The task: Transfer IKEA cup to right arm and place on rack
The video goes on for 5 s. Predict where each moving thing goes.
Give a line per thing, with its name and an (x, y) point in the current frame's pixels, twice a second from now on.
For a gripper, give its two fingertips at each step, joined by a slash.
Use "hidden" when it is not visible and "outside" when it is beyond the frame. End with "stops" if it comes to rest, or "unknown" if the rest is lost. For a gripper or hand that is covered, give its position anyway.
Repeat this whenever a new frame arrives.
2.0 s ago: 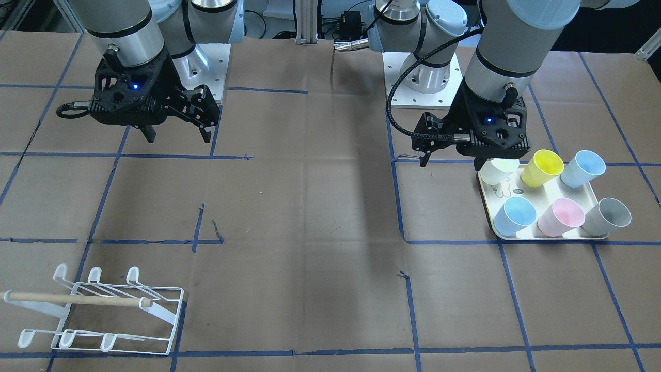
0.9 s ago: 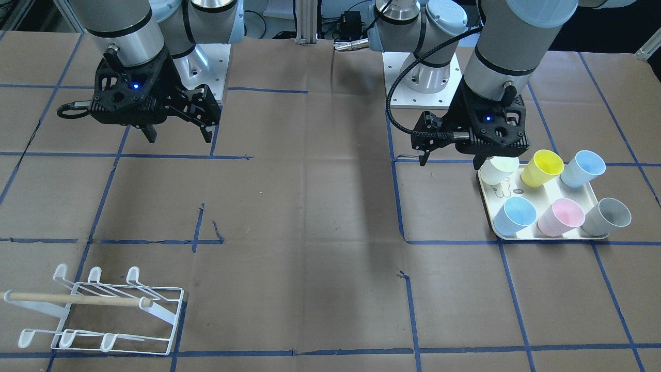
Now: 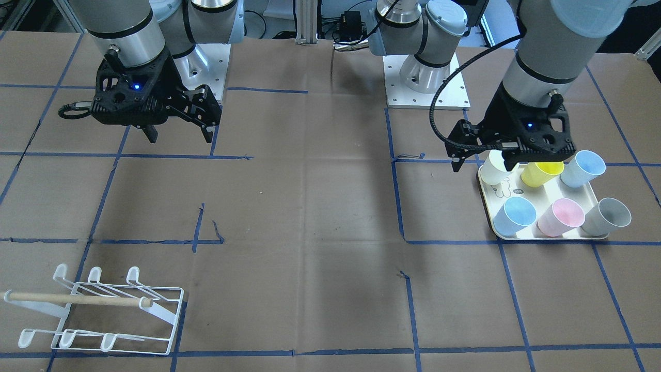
light blue cup: (514, 216) (514, 216) (514, 216) (514, 216) (514, 216) (514, 216) (514, 216) (525, 210) (539, 202) (553, 193) (548, 202)
robot's left gripper: (505, 168)/(457, 168) (571, 168)/(527, 172) (561, 171)/(519, 171) (544, 193)/(504, 190) (527, 209)/(490, 204) (528, 214)/(492, 211) (531, 214)/(496, 213) (524, 215)/(495, 214) (511, 215)/(507, 215) (531, 197)/(530, 197) (553, 169)/(552, 169)
robot's right gripper: (209, 138)/(159, 139) (209, 138)/(159, 139) (209, 138)/(159, 139) (209, 139)/(159, 139) (209, 138)/(159, 139) (209, 139)/(159, 139) (210, 140)/(161, 141) (208, 162)/(159, 159) (198, 201)/(156, 188) (210, 223)/(173, 209) (265, 212)/(232, 210)

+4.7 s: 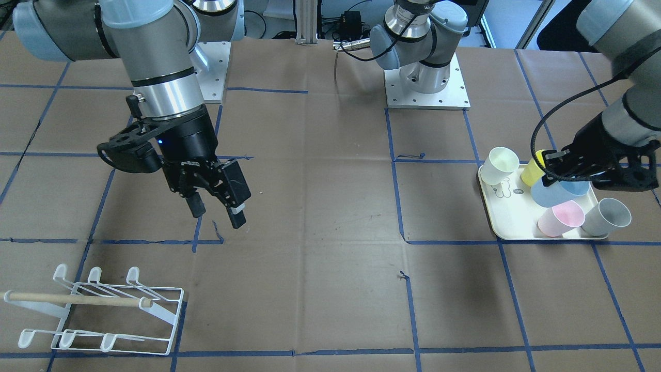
light blue cup: (559, 190) (542, 209) (514, 226) (460, 236) (406, 246) (376, 223) (345, 201) (333, 192) (327, 188) stops
robot's left gripper: (544, 184)/(543, 184) (545, 175)/(544, 175) (501, 224)/(500, 224) (451, 252)/(450, 251) (397, 224)/(396, 222) (346, 198)/(345, 197) (334, 179)/(333, 178) (325, 169)/(325, 168) stops
robot's right gripper: (235, 222)/(199, 213) (268, 206)/(239, 208) (278, 182)/(256, 193) (279, 165)/(263, 181) (271, 166)/(272, 182) (266, 166)/(273, 183) (276, 165)/(282, 180) (297, 163)/(300, 177) (305, 172)/(307, 184) (309, 184)/(311, 195) (318, 194)/(320, 203)

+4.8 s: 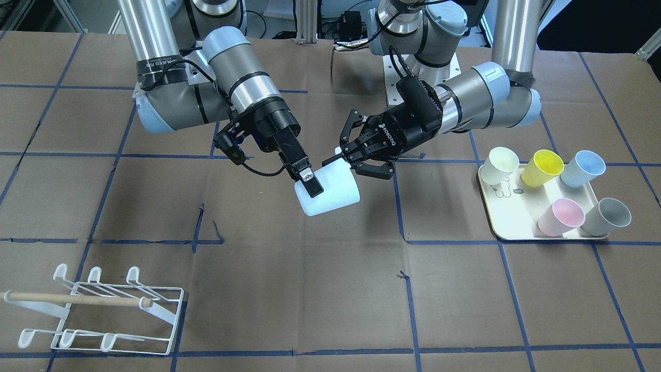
light blue cup: (327, 188) (327, 188) (327, 188) (328, 188) (325, 191) (313, 197) (301, 204) (285, 213) (245, 236) (204, 258) (159, 278)
robot's left gripper: (324, 169)/(323, 168) (324, 169)/(323, 168) (324, 170)/(323, 168) (324, 170)/(323, 168) (325, 170)/(324, 168) (335, 182)/(321, 160) (378, 200)/(346, 157) (420, 216)/(384, 173) (452, 258)/(407, 222) (464, 266)/(413, 249) (473, 192)/(424, 187)
robot's right gripper: (316, 192)/(318, 201) (320, 195)/(321, 203) (320, 193)/(322, 202) (322, 195)/(323, 202) (324, 197)/(325, 203) (324, 197)/(325, 203) (319, 201)/(321, 207) (278, 222)/(283, 229) (250, 240)/(238, 252) (212, 263)/(189, 272) (163, 284)/(128, 289)

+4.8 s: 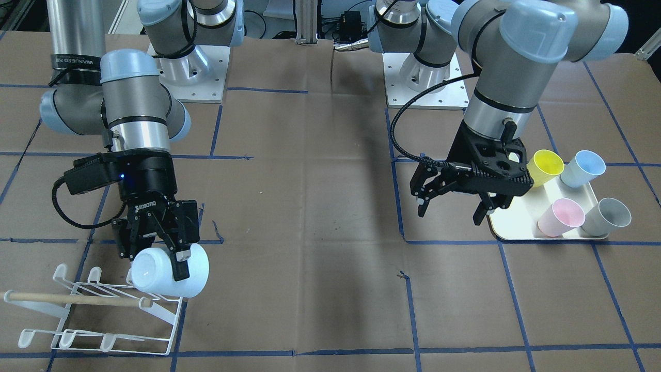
light blue cup: (169, 270) (136, 297) (102, 325) (85, 340) (90, 341) (96, 343) (113, 348) (114, 346) stops
robot's left gripper: (472, 223)/(422, 215) (473, 153)/(425, 149) (495, 149)/(447, 148) (540, 147)/(496, 146) (542, 125)/(502, 123) (534, 124)/(498, 123) (518, 143)/(484, 142) (504, 152)/(473, 151) (503, 157)/(471, 156) (501, 159)/(475, 158) (492, 160)/(485, 160)
robot's right gripper: (183, 277)/(152, 283) (119, 300)/(76, 303) (106, 328)/(61, 331) (99, 356)/(55, 358) (102, 358)/(60, 359) (110, 353)/(69, 354) (117, 349)/(68, 349) (116, 348)/(63, 348) (113, 333)/(53, 335) (143, 270)/(82, 277) (184, 209)/(149, 226)

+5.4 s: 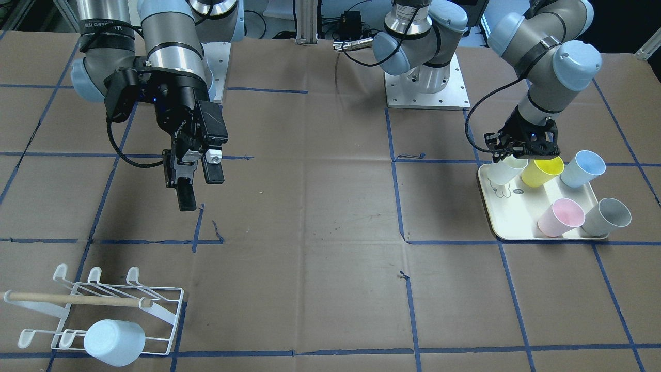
white cup: (506, 168) (523, 192) (540, 215) (557, 239) (516, 265) (451, 250) (379, 218) (354, 206) (346, 200) (337, 194) (334, 192)
robot's left gripper: (496, 160)/(495, 160) (535, 152)/(534, 152) (577, 170)/(576, 170) (555, 216)/(554, 216) (512, 239)/(511, 238) (418, 229)/(417, 228) (364, 192)/(363, 191) (346, 178)/(345, 177) (336, 173)/(335, 172) stops
robot's right gripper: (213, 183)/(190, 208) (216, 180)/(212, 203) (215, 178)/(225, 198) (211, 177)/(225, 196) (211, 178)/(225, 198) (211, 180)/(225, 199) (211, 179)/(225, 198) (225, 194)/(236, 203) (257, 189)/(264, 194) (266, 177)/(272, 176) (291, 162)/(291, 162)

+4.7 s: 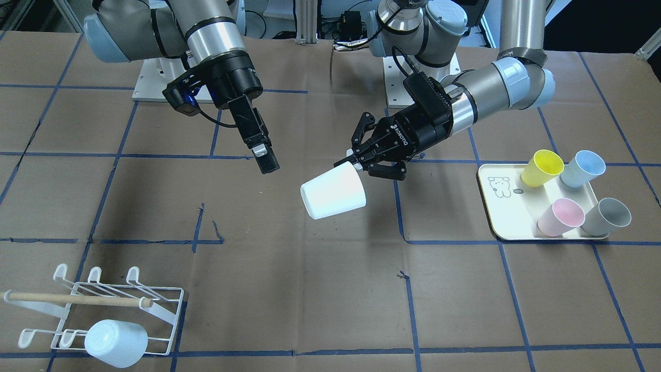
white cup: (334, 192) (334, 192) (334, 192) (334, 192) (334, 191) (334, 191) (334, 189) (336, 188) (333, 189) (321, 193) (266, 217)
robot's left gripper: (335, 171)/(335, 170) (335, 171)/(335, 170) (335, 171)/(335, 170) (335, 171)/(335, 170) (335, 170)/(335, 169) (335, 170)/(335, 169) (335, 170)/(335, 168) (337, 173)/(333, 166) (352, 186)/(332, 150) (399, 201)/(368, 157) (441, 218)/(405, 175)
robot's right gripper: (270, 171)/(274, 170) (303, 162)/(302, 162) (319, 176)/(316, 173) (326, 197)/(322, 190) (327, 206)/(322, 198) (327, 208)/(322, 199) (329, 209)/(325, 202) (330, 208)/(326, 202) (330, 207)/(326, 201) (321, 212)/(318, 206) (265, 239)/(261, 233)

